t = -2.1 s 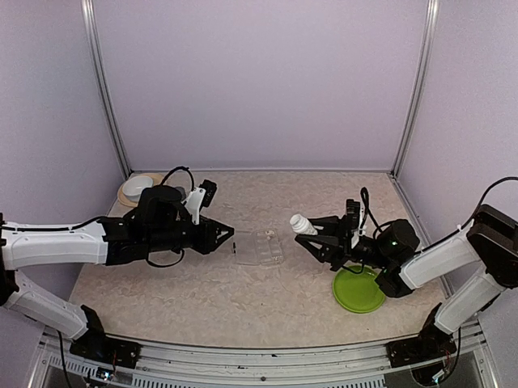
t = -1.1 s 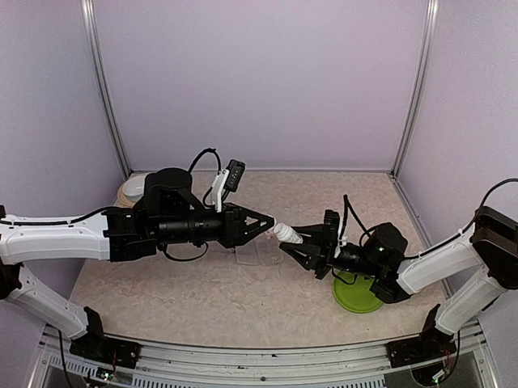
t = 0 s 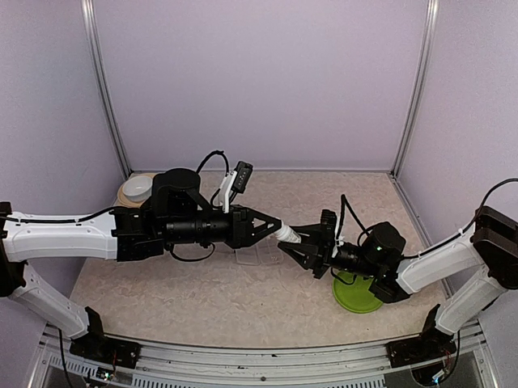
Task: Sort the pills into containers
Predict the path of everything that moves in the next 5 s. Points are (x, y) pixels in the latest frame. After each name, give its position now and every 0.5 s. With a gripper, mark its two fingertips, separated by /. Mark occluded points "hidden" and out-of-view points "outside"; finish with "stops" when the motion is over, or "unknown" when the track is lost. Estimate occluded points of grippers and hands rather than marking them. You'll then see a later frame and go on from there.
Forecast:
white pill bottle: (288, 235) (290, 235) (291, 234) (289, 235) (285, 235) (281, 234) (278, 237) (277, 238) (275, 237) (276, 232) (273, 233)
white bottle cap: (279, 226) (281, 226) (283, 226) (281, 228) (277, 228) (273, 227) (270, 228) (268, 230) (266, 230) stops
robot's left gripper: (273, 223)/(280, 224) (274, 224)/(280, 225) (277, 223)/(284, 224) (277, 223)/(284, 225) (273, 225)/(279, 227) (269, 221)/(275, 224) (269, 226)/(273, 232) (271, 234)/(274, 246) (258, 230)/(263, 256) (256, 221)/(267, 232) (261, 224)/(274, 232)
robot's right gripper: (279, 244)/(283, 232) (281, 245)/(285, 233) (282, 242)/(286, 230) (279, 243)/(282, 232) (276, 244)/(279, 232) (270, 241)/(273, 230) (270, 247)/(269, 238) (271, 250)/(267, 245) (274, 247)/(270, 240) (270, 242)/(271, 234) (266, 245)/(269, 236)

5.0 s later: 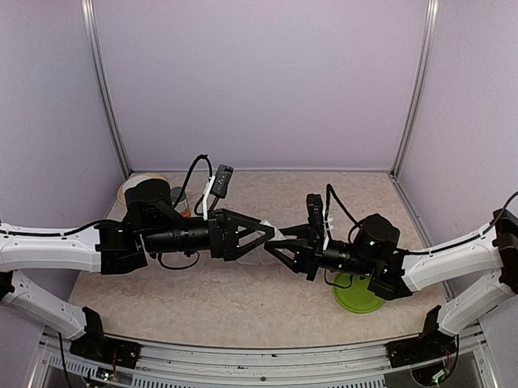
white pill bottle: (274, 234) (265, 232) (253, 239) (255, 241) (273, 239) stops
white bottle cap: (265, 227) (257, 226) (244, 233) (246, 235) (264, 232) stops
robot's left gripper: (261, 224)/(273, 232) (261, 223)/(274, 231) (259, 222)/(274, 230) (256, 217)/(271, 225) (252, 219)/(272, 222) (250, 217)/(268, 219) (229, 206)/(247, 203) (239, 213)/(254, 207) (254, 226)/(270, 220) (261, 235)/(273, 230) (264, 233)/(273, 230)
robot's right gripper: (266, 245)/(269, 236) (261, 241)/(264, 232) (246, 252)/(250, 243) (251, 251)/(254, 242) (267, 246)/(271, 235) (270, 248)/(276, 237) stops

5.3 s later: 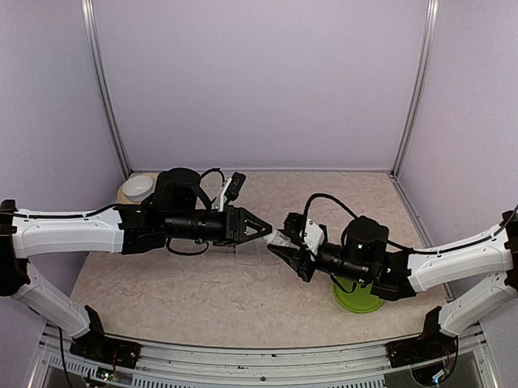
robot's left gripper: (265, 232)/(271, 230) (268, 228)/(272, 229) (269, 231)/(270, 236) (272, 233)/(272, 251) (265, 222)/(274, 225) (266, 233)/(275, 232) (266, 235)/(275, 233) (268, 237)/(273, 236) (269, 237)/(273, 237) (268, 237)/(269, 243) (268, 231)/(269, 250)
robot's right gripper: (269, 247)/(275, 235) (270, 245)/(276, 234) (271, 252)/(273, 242) (273, 255)/(274, 245) (275, 248)/(280, 235) (273, 254)/(278, 240) (273, 253)/(279, 240) (275, 249)/(282, 236) (274, 251)/(280, 238) (271, 258)/(274, 247) (274, 259)/(277, 248)

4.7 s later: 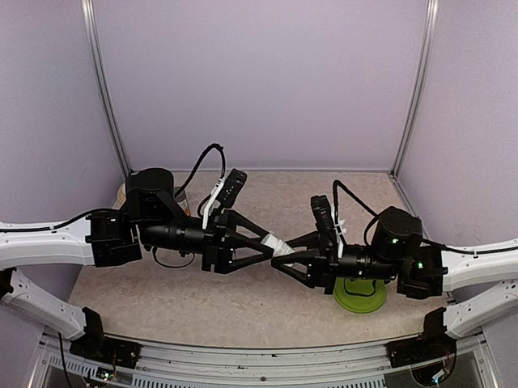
white pill bottle: (278, 247) (283, 243) (284, 238) (283, 238) (281, 238) (274, 234) (251, 228) (226, 228) hidden hidden hidden
white bottle cap: (269, 241) (273, 237) (274, 233) (272, 233) (270, 234) (264, 229) (242, 223) (220, 223) hidden hidden hidden
robot's left gripper: (270, 238)/(272, 254) (265, 226)/(268, 237) (271, 238)/(277, 243) (270, 237)/(275, 239) (270, 236)/(273, 238) (264, 229)/(268, 231) (238, 224)/(244, 225) (214, 223)/(222, 225) (224, 204)/(232, 206) (244, 201)/(251, 203) (248, 207)/(255, 209)
robot's right gripper: (273, 260)/(276, 249) (275, 254)/(280, 242) (275, 249)/(281, 237) (273, 249)/(279, 237) (273, 249)/(279, 236) (268, 260)/(290, 223) (284, 246)/(311, 217) (291, 243)/(319, 220) (295, 250)/(324, 230) (296, 251)/(325, 233) (295, 253)/(323, 236)

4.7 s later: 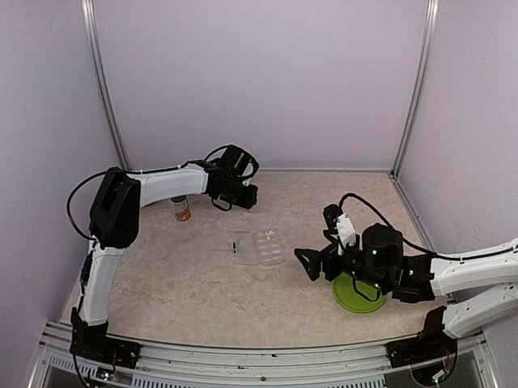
robot's left gripper: (247, 201)/(254, 203) (248, 206)/(255, 208) (244, 205)/(260, 210) (230, 202)/(257, 206) (222, 228)/(248, 227) (226, 226)/(251, 223) (226, 237)/(250, 234) (234, 237)/(256, 234) (239, 236)/(259, 233) (246, 238)/(267, 234) (249, 241)/(270, 237)
robot's right gripper: (296, 251)/(325, 233) (294, 253)/(322, 236) (293, 255)/(321, 237) (289, 242)/(316, 230) (301, 233)/(304, 233) (289, 245)/(290, 245) (287, 247)/(288, 247) (282, 250)/(283, 250) (279, 251)/(279, 251) stops

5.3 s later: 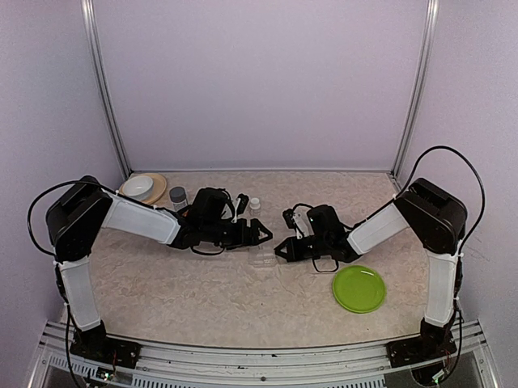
robot's left gripper: (251, 241)/(271, 237) (261, 244)/(280, 239) (267, 247)/(286, 243) (266, 247)/(284, 243) (264, 248)/(283, 244) (265, 249)/(282, 245) (264, 249)/(281, 246) (264, 249)/(281, 246) (262, 249)/(279, 245) stops
robot's right gripper: (275, 252)/(275, 252) (275, 252)/(275, 252) (274, 252)/(274, 252) (271, 255)/(272, 255) (283, 256)/(283, 256) (275, 242)/(281, 241) (270, 234)/(279, 233) (267, 239)/(279, 237) (269, 240)/(281, 238) (271, 246)/(284, 244) (276, 238)/(292, 231)

